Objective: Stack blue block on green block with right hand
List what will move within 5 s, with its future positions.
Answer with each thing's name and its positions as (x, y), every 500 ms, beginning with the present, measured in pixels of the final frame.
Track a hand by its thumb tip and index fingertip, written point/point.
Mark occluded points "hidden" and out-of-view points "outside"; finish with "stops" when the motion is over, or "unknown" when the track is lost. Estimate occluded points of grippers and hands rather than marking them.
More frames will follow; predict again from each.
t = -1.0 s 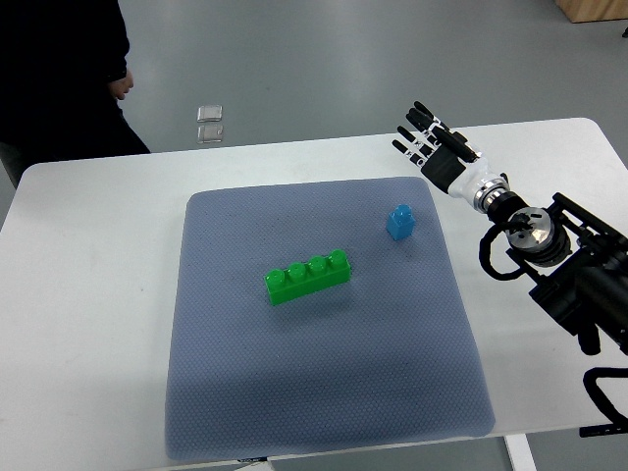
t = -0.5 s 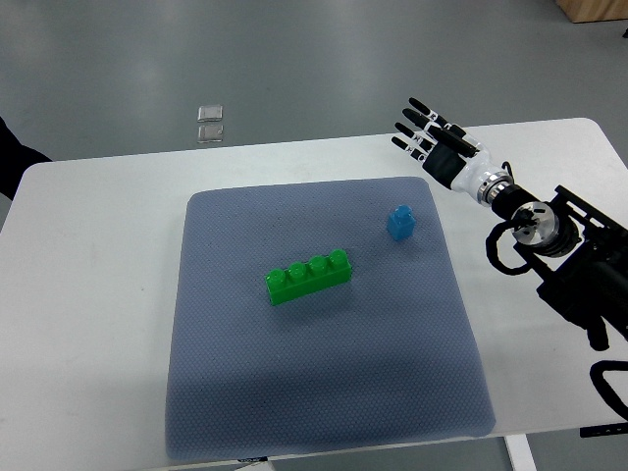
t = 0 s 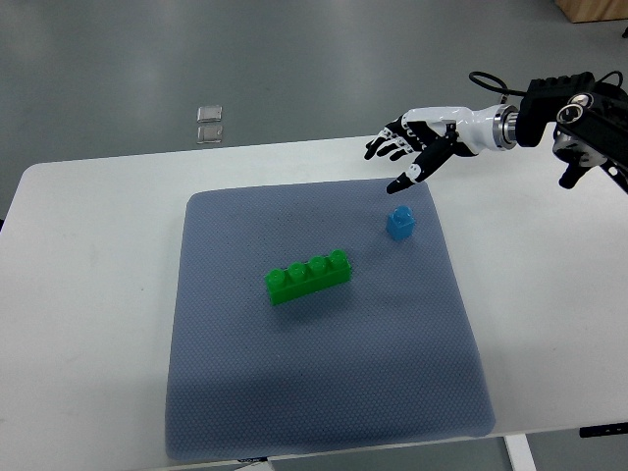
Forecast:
small blue block: (400, 223) (400, 223) (400, 223) (400, 223) (400, 223) (400, 222) (388, 175) (325, 175) (303, 208) (317, 227) (317, 239)
right robot hand: (389, 190)/(367, 157) (395, 208)/(372, 177) (400, 225)/(376, 198) (404, 237)/(380, 214) (406, 233)/(385, 216) (403, 228)/(386, 217) (393, 181)/(372, 171) (331, 181)/(307, 172) (306, 215)/(286, 205) (321, 233)/(301, 222) (321, 245)/(302, 233)

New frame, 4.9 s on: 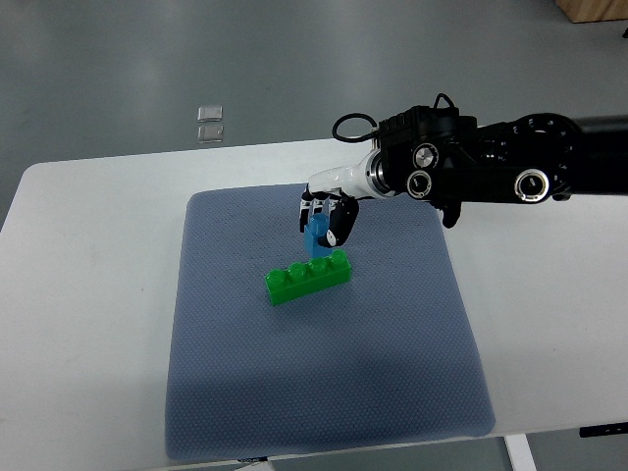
small blue block: (318, 236) (316, 248) (316, 248) (321, 252) (325, 254) (328, 255) (325, 256) (325, 256) (322, 258) (316, 263) (314, 261)
right robot hand: (322, 242)/(302, 231) (319, 254)/(299, 242) (319, 254)/(299, 242) (324, 258)/(305, 245) (329, 261)/(311, 248) (332, 263)/(315, 249) (329, 266)/(312, 251) (327, 267)/(312, 252) (337, 268)/(319, 247) (353, 269)/(330, 240) (345, 166)/(335, 134)

